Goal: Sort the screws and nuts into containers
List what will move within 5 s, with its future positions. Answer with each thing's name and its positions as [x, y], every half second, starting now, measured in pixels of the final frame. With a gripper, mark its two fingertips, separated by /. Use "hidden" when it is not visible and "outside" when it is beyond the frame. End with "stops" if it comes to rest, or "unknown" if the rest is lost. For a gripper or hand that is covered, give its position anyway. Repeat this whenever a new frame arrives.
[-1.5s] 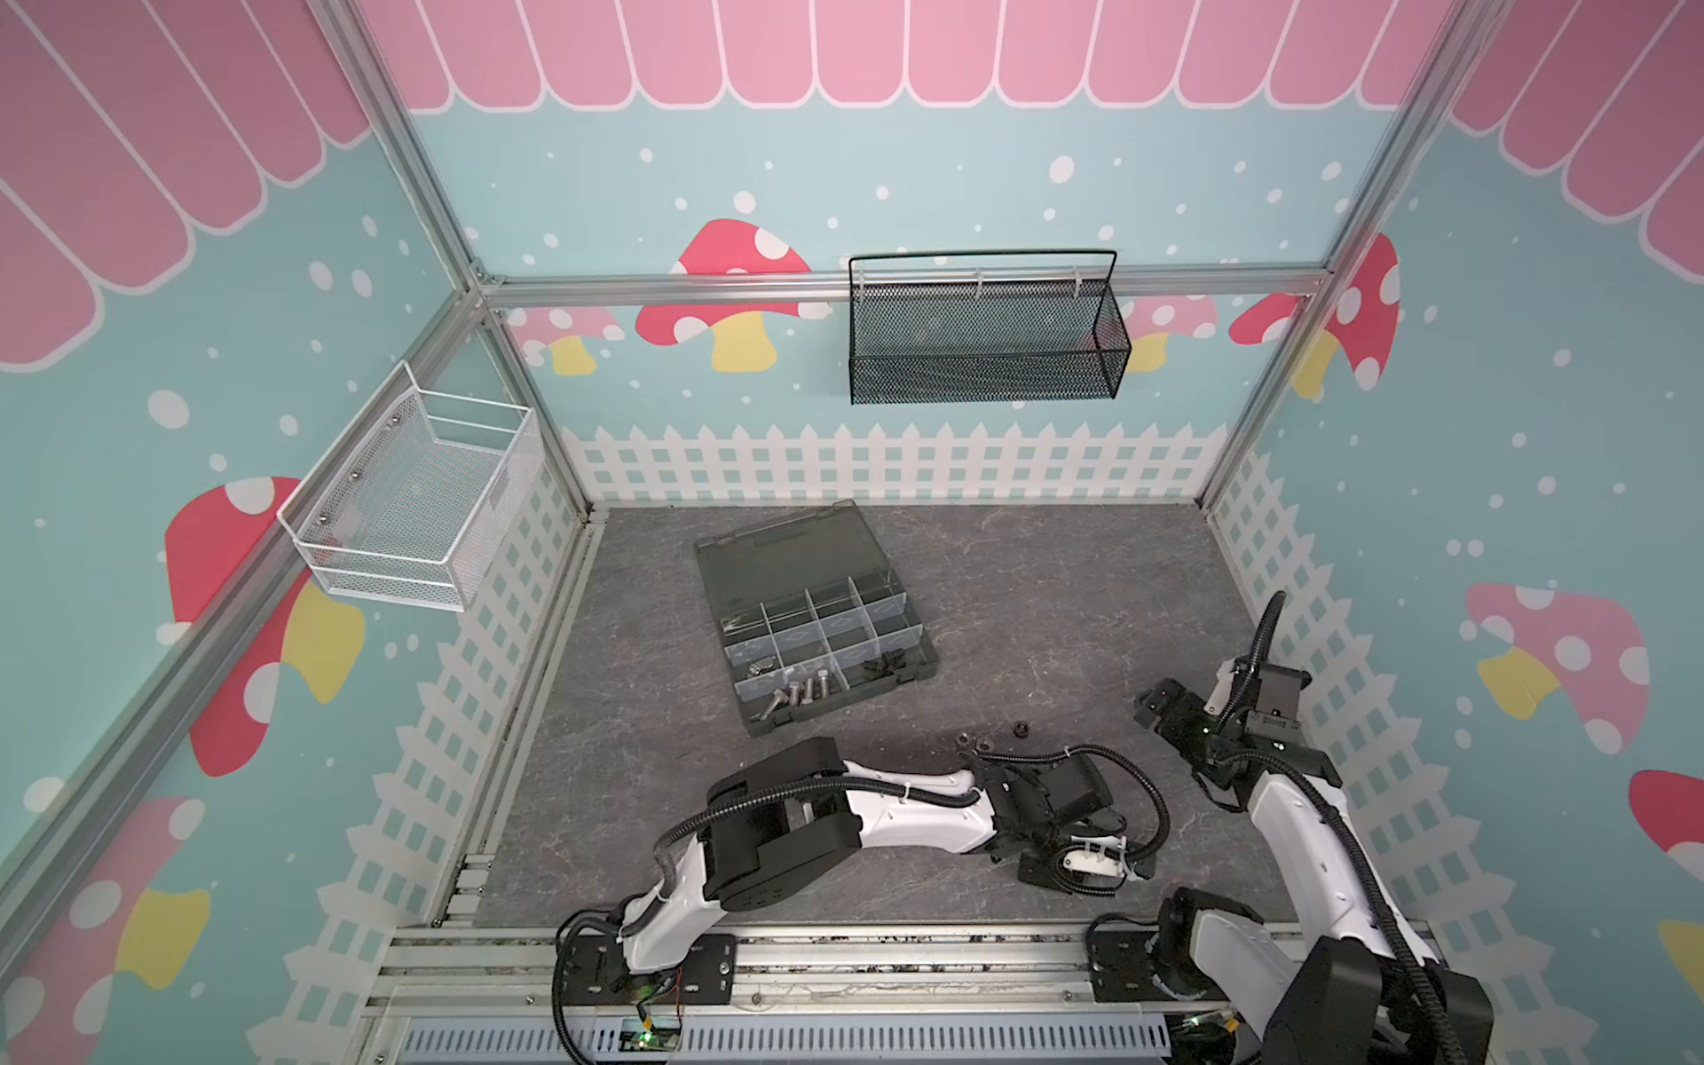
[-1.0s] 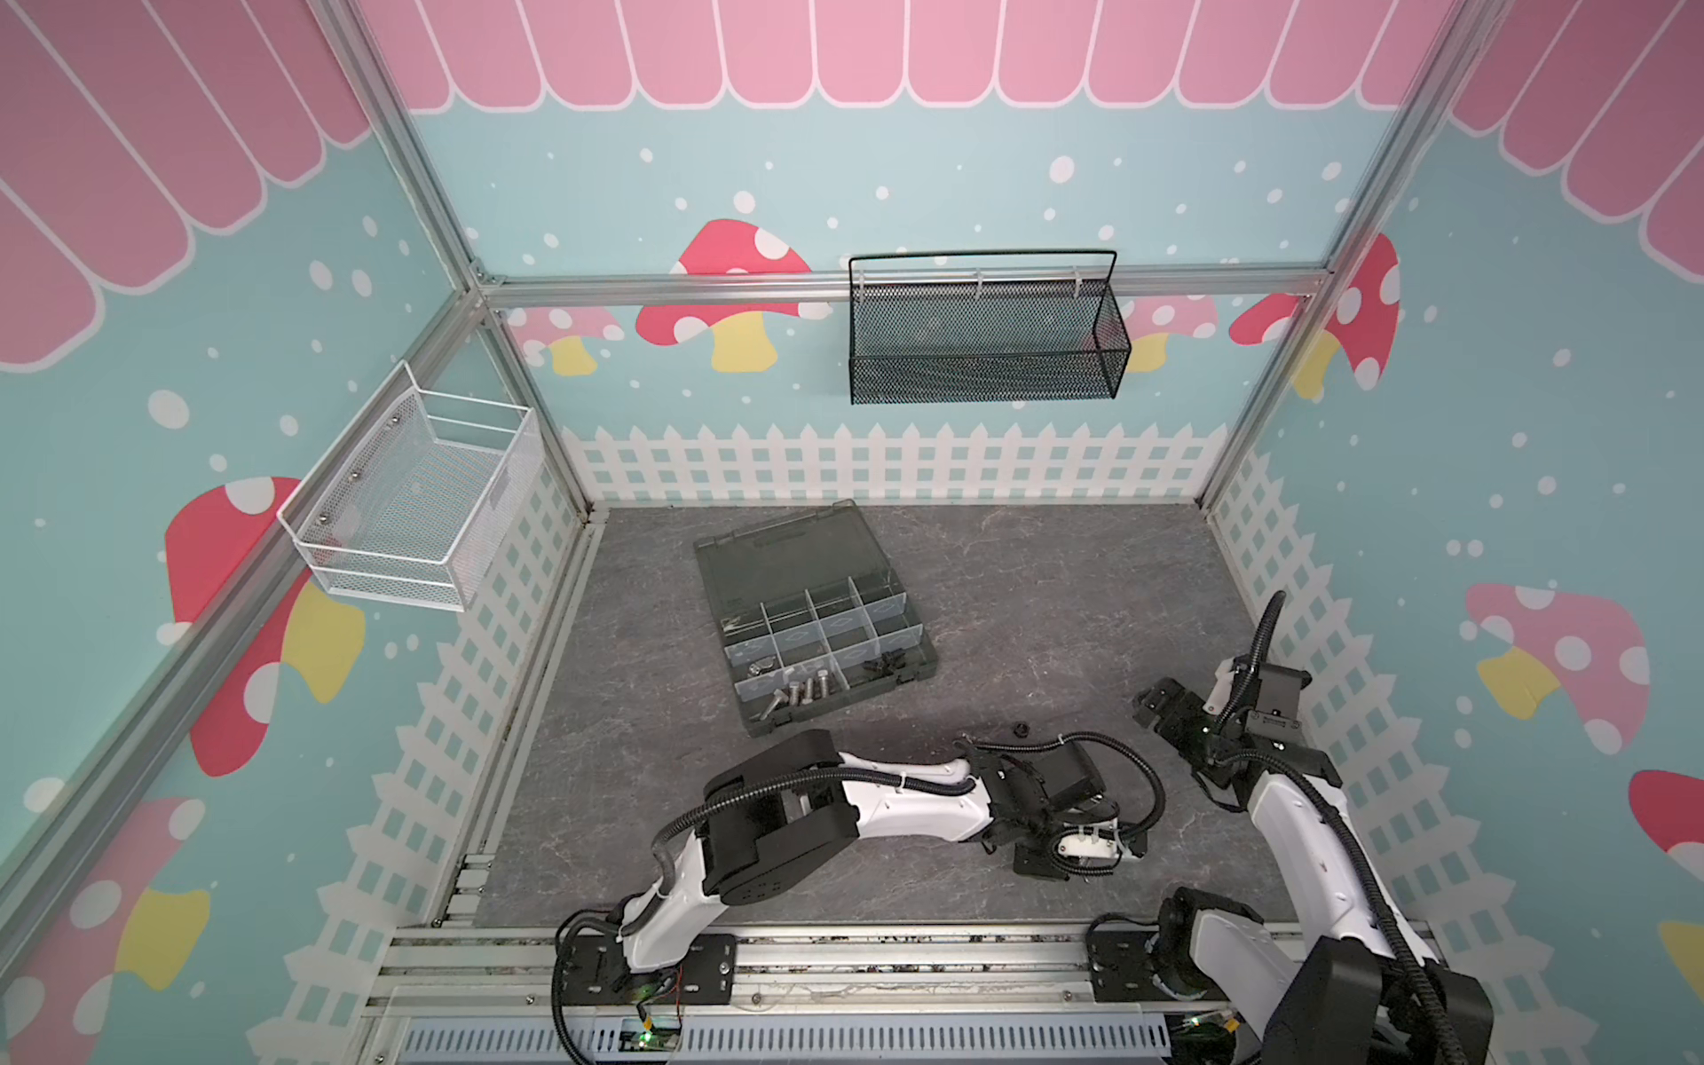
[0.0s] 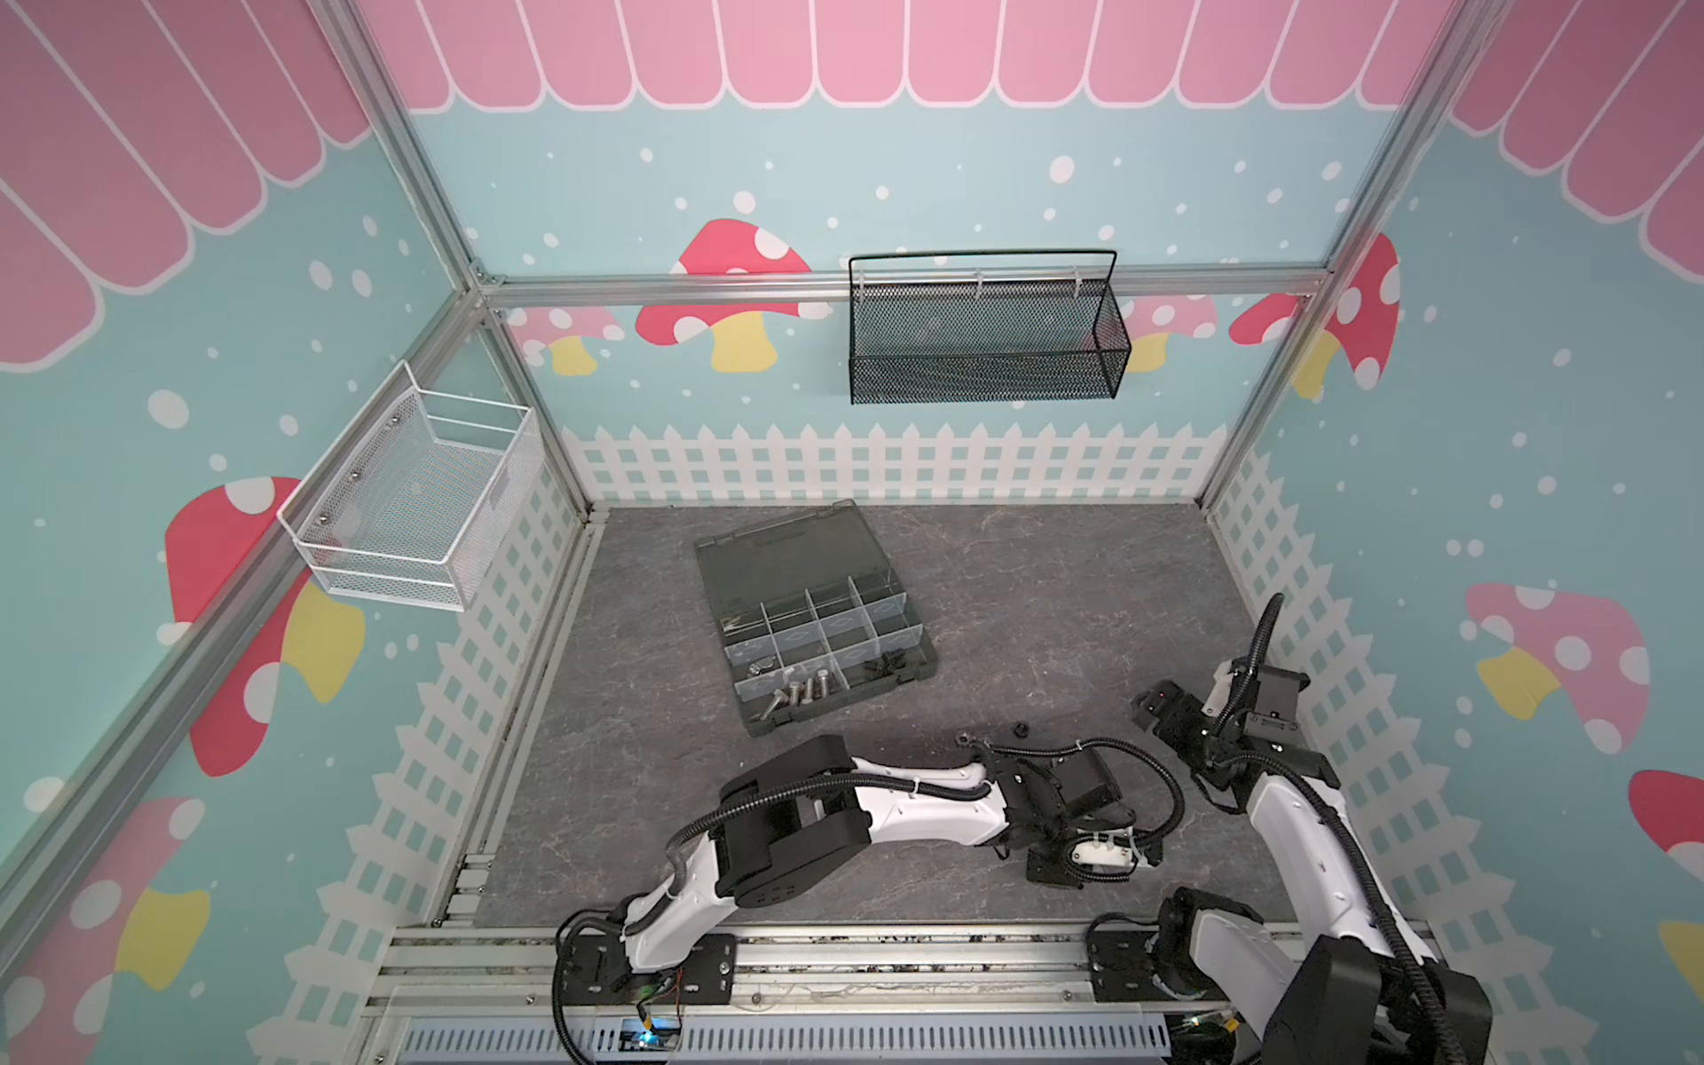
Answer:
robot's left gripper: [1086, 855]/[1084, 879] [1081, 861]/[1081, 868] [1018, 810]/[1021, 817] [875, 661]/[881, 664] [765, 630]/[772, 630] [757, 641]/[763, 641] [751, 655]/[757, 655] [737, 651]/[768, 650] [721, 672]/[779, 666] [717, 667]/[782, 657] [707, 663]/[773, 651]
robot's right gripper: [1137, 701]/[1188, 744] [1135, 701]/[1186, 743] [1142, 689]/[1196, 726] [1124, 678]/[1183, 704] [1085, 697]/[1150, 718] [1064, 730]/[1130, 749] [1056, 754]/[1115, 771] [1051, 766]/[1103, 780] [1069, 785]/[1113, 800] [1095, 785]/[1126, 799] [1085, 782]/[1112, 792]

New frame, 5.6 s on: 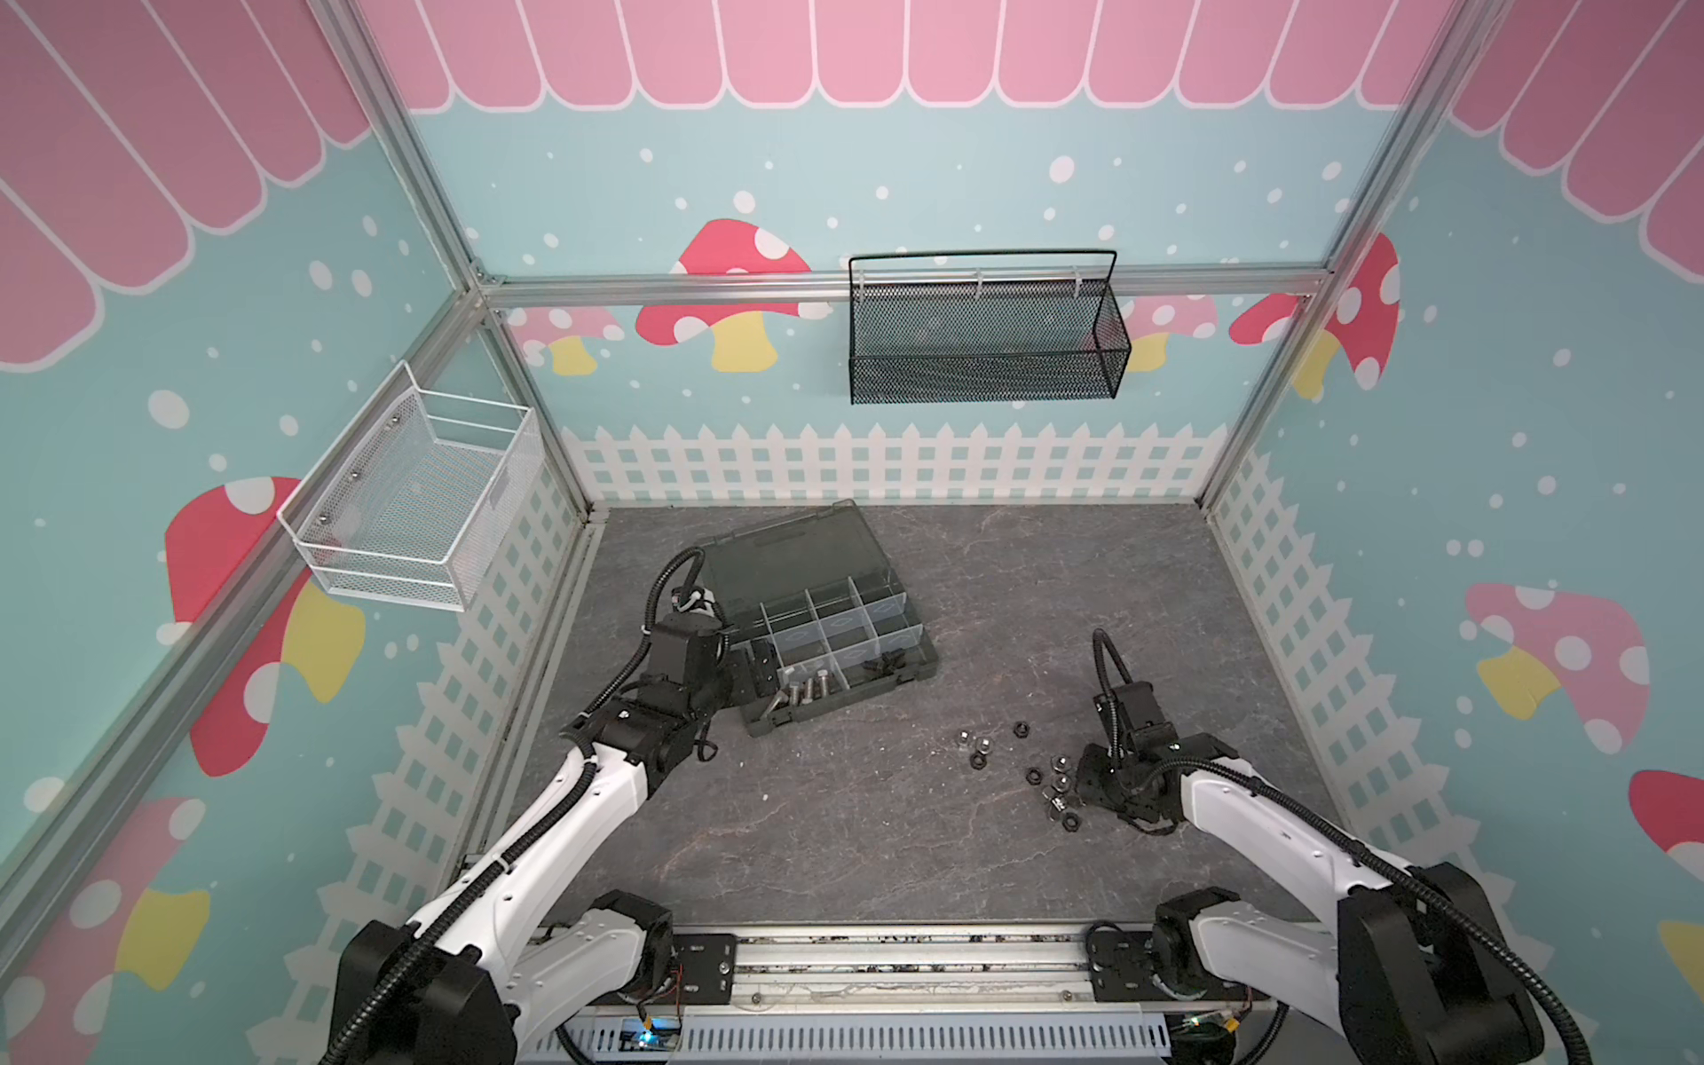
robot's left gripper: [706, 664]/[771, 651] [705, 662]/[771, 649] [695, 670]/[761, 653] [684, 691]/[749, 669] [680, 700]/[745, 676] [676, 703]/[741, 678] [669, 700]/[735, 675] [662, 695]/[723, 670] [777, 699]/[838, 696] [1002, 746]/[1045, 773] [1056, 803]/[1081, 826]
robot's right gripper: [1087, 786]/[1101, 792] [1091, 786]/[1101, 790] [1024, 700]/[1034, 702] [839, 637]/[849, 634] [761, 635]/[769, 631] [753, 643]/[761, 639] [742, 635]/[762, 624] [799, 630]/[827, 618] [973, 669]/[1039, 671] [1095, 675]/[1162, 703] [1135, 686]/[1200, 723]

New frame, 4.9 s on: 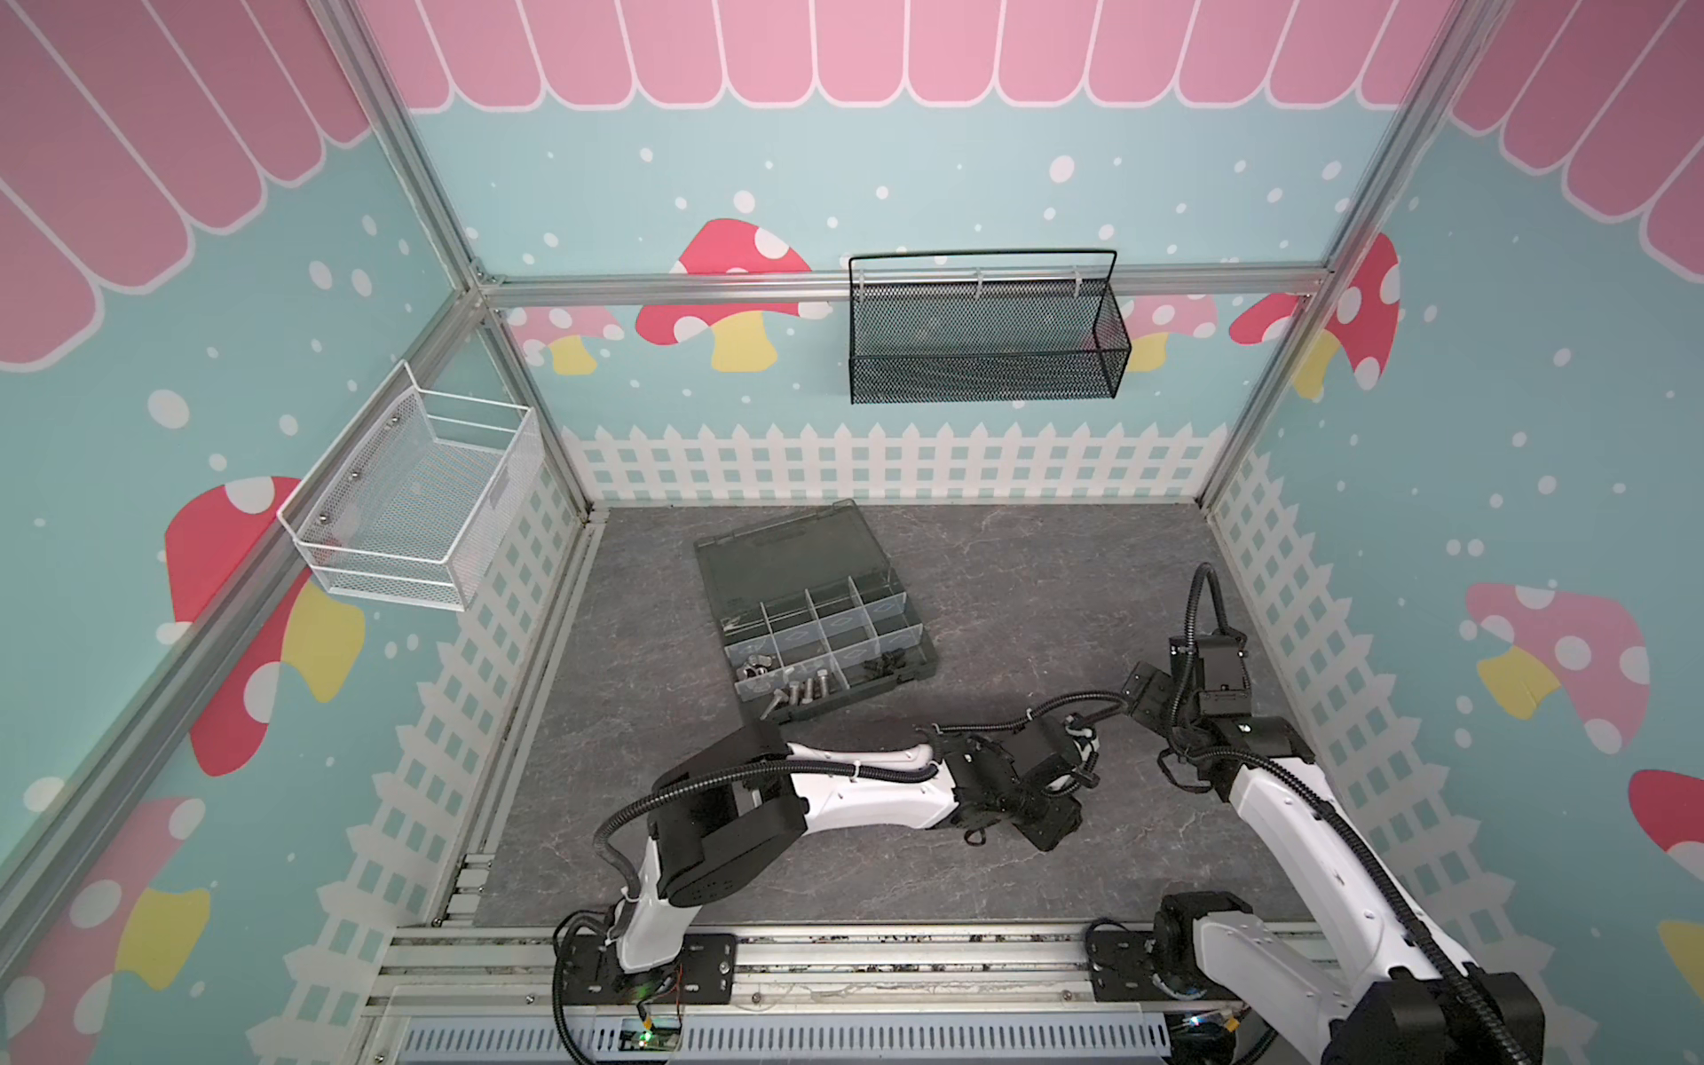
robot's left gripper: [1053, 802]/[1079, 825] [1055, 795]/[1075, 813] [1051, 795]/[1067, 809] [1050, 798]/[1063, 809] [1060, 800]/[1067, 807] [1042, 800]/[1048, 806] [1000, 785]/[1006, 790] [864, 685]/[871, 687] [765, 650]/[772, 650] [745, 648]/[752, 648] [738, 648]/[760, 646]
robot's right gripper: [1134, 685]/[1200, 722] [1134, 685]/[1198, 722] [1131, 685]/[1195, 721] [1126, 689]/[1189, 726] [1128, 689]/[1191, 725] [1126, 687]/[1189, 723] [1117, 683]/[1180, 715] [1101, 680]/[1161, 708] [1089, 681]/[1148, 706] [1085, 683]/[1144, 708] [1041, 705]/[1100, 721]

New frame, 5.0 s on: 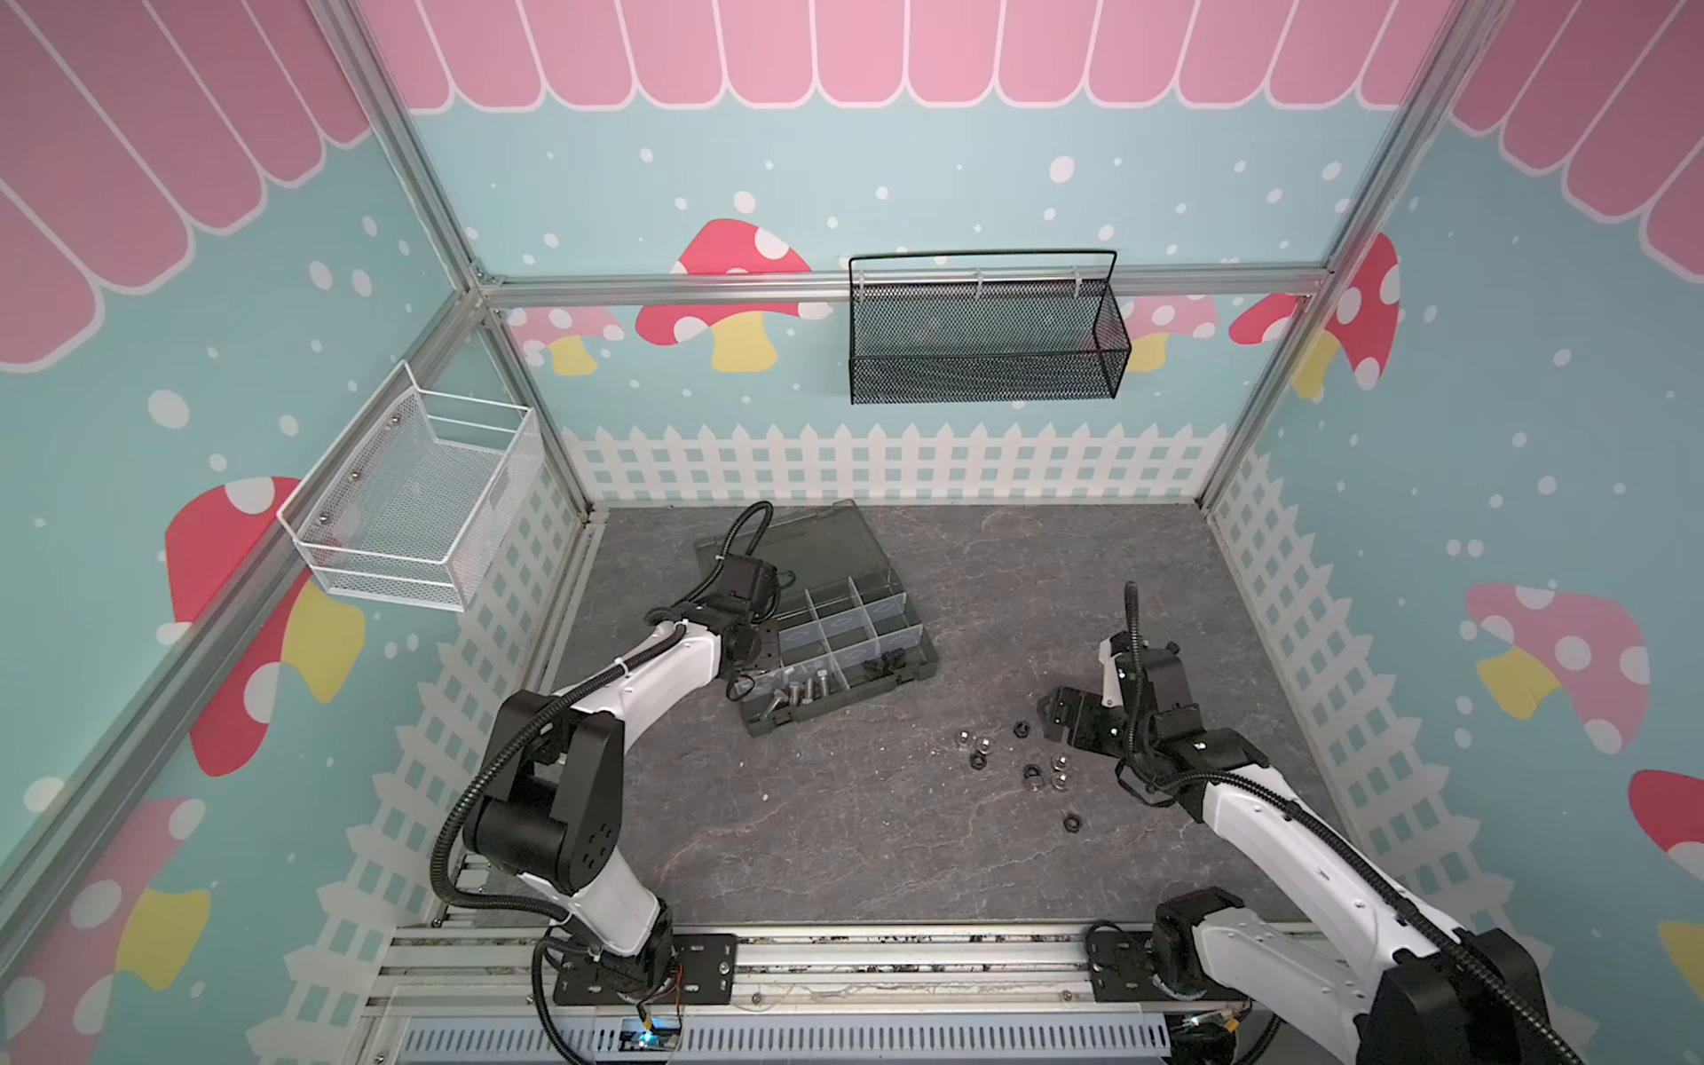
robot's left gripper: [738, 648]/[760, 646] [701, 661]/[759, 652] [676, 698]/[743, 677] stops
robot's right gripper: [1041, 705]/[1100, 721] [1006, 741]/[1060, 746] [976, 736]/[1011, 735] [975, 748]/[998, 746] stops

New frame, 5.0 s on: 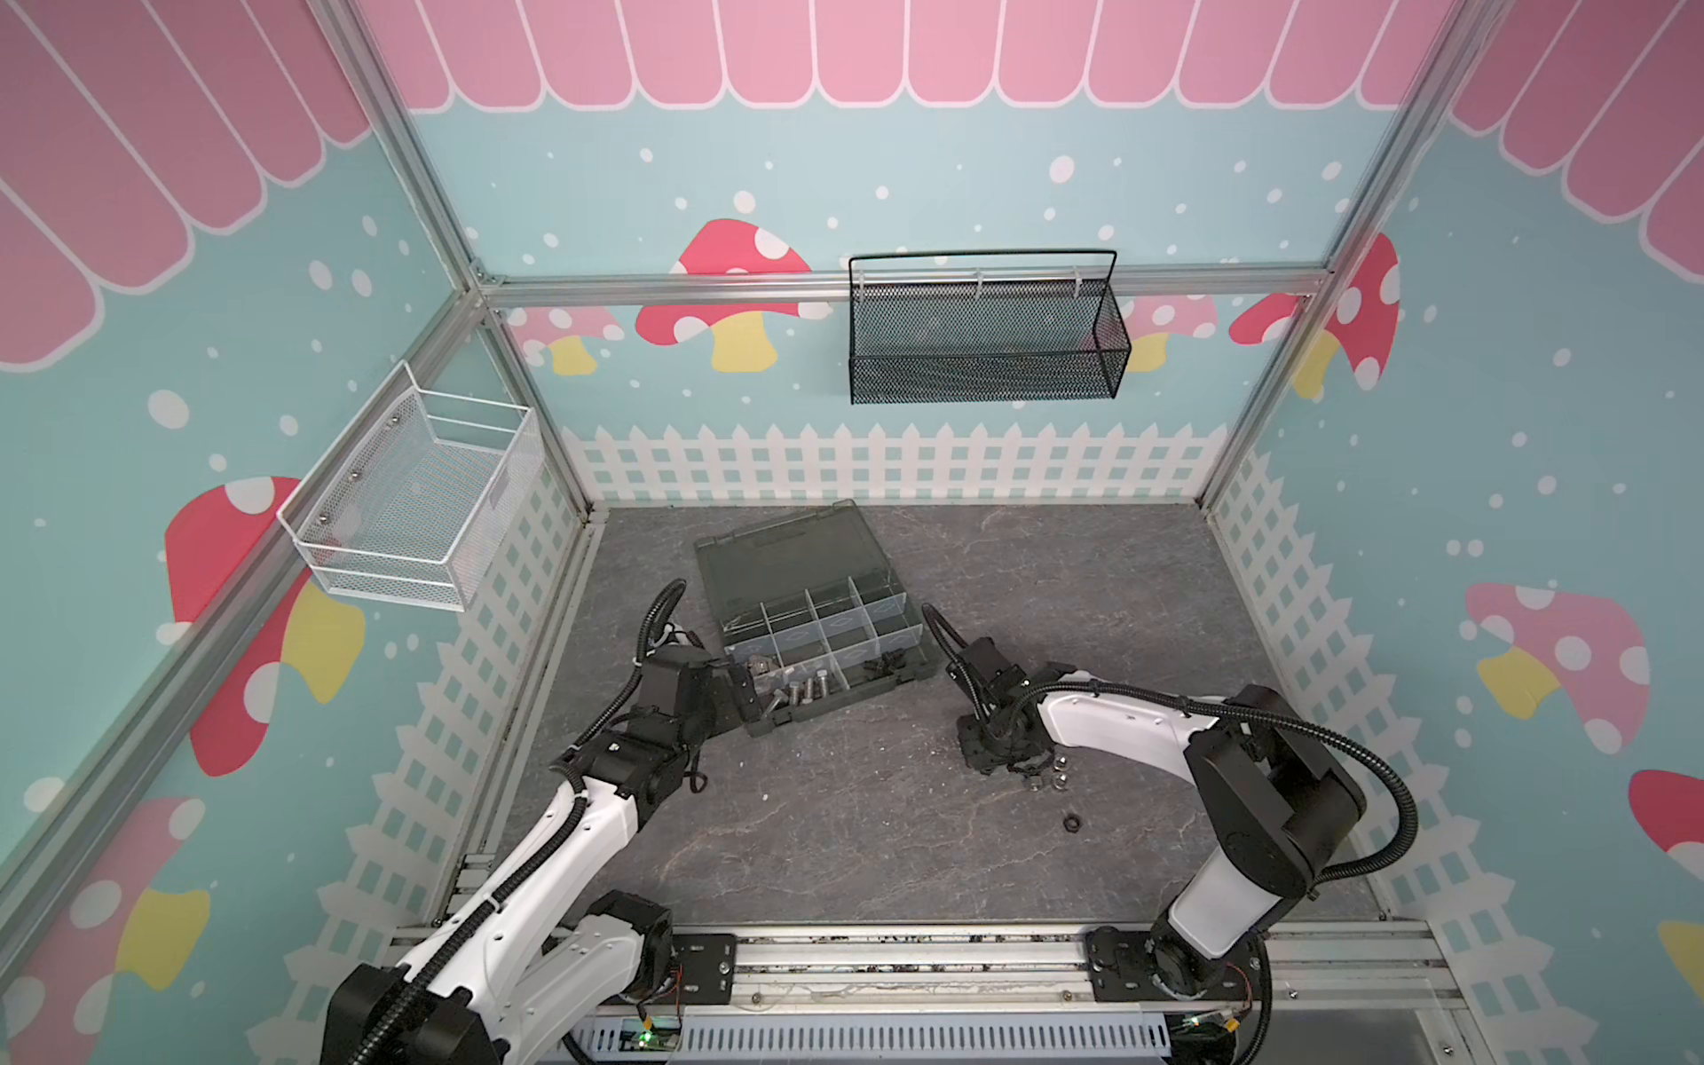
robot's left gripper: [683, 701]/[748, 677] [685, 702]/[749, 678] [685, 701]/[748, 677] [685, 701]/[749, 677] [685, 699]/[748, 674] [683, 693]/[745, 665] [722, 690]/[787, 674] [862, 683]/[923, 696] [942, 714]/[980, 734] [944, 730]/[972, 746] [953, 730]/[974, 743]
robot's right gripper: [975, 753]/[994, 749] [975, 749]/[989, 746] [932, 691]/[946, 687] [818, 632]/[831, 626] [797, 630]/[808, 623] [792, 642]/[817, 627] [875, 639]/[912, 624] [1025, 677]/[1094, 685] [1060, 677]/[1131, 695] stops

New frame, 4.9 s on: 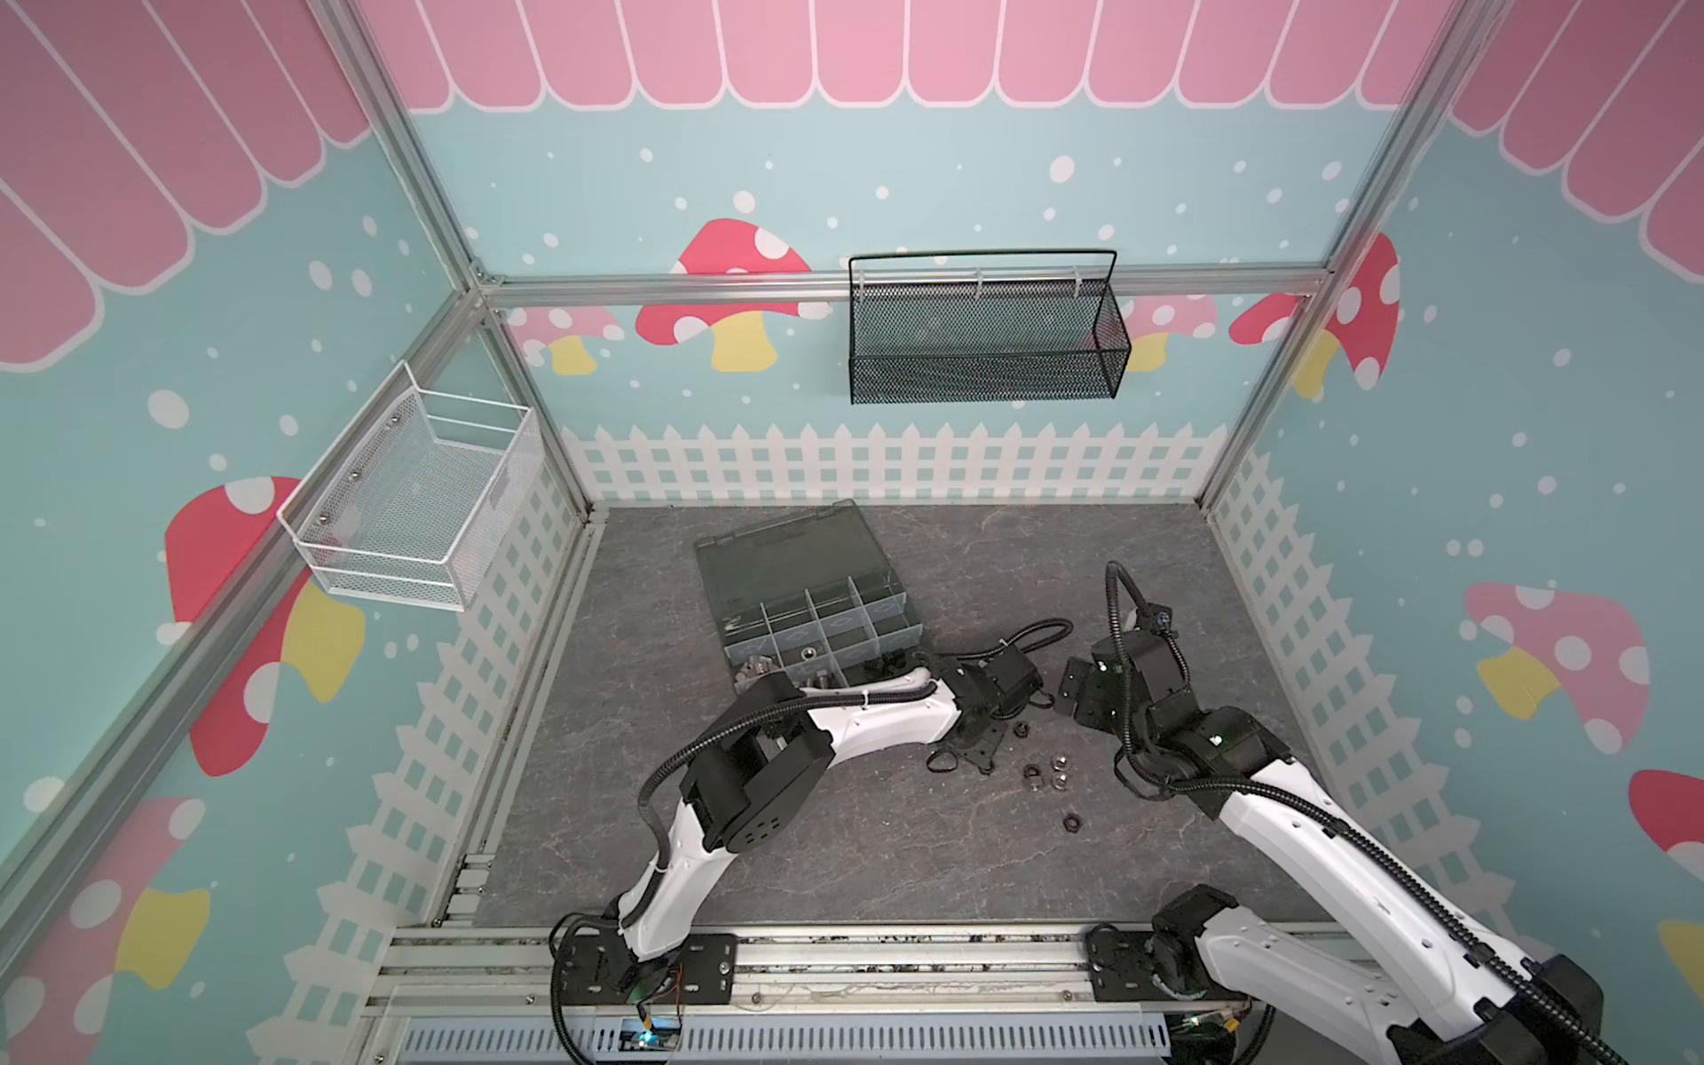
robot's left gripper: [953, 729]/[975, 743] [948, 727]/[966, 738] [944, 725]/[967, 737] [951, 728]/[967, 736] [954, 729]/[964, 734] [927, 710]/[937, 714] [821, 631]/[832, 631] [793, 638]/[803, 638] [780, 636]/[806, 636] [764, 620]/[812, 617] [760, 656]/[827, 649]
robot's right gripper: [1069, 673]/[1141, 693] [1072, 672]/[1144, 692] [1074, 673]/[1146, 693] [1078, 671]/[1151, 692] [1079, 670]/[1152, 692] [1075, 666]/[1149, 685] [1056, 675]/[1127, 689] [1047, 695]/[1117, 707] [1045, 714]/[1106, 725] [1039, 742]/[1077, 747] [1030, 767]/[1058, 771]

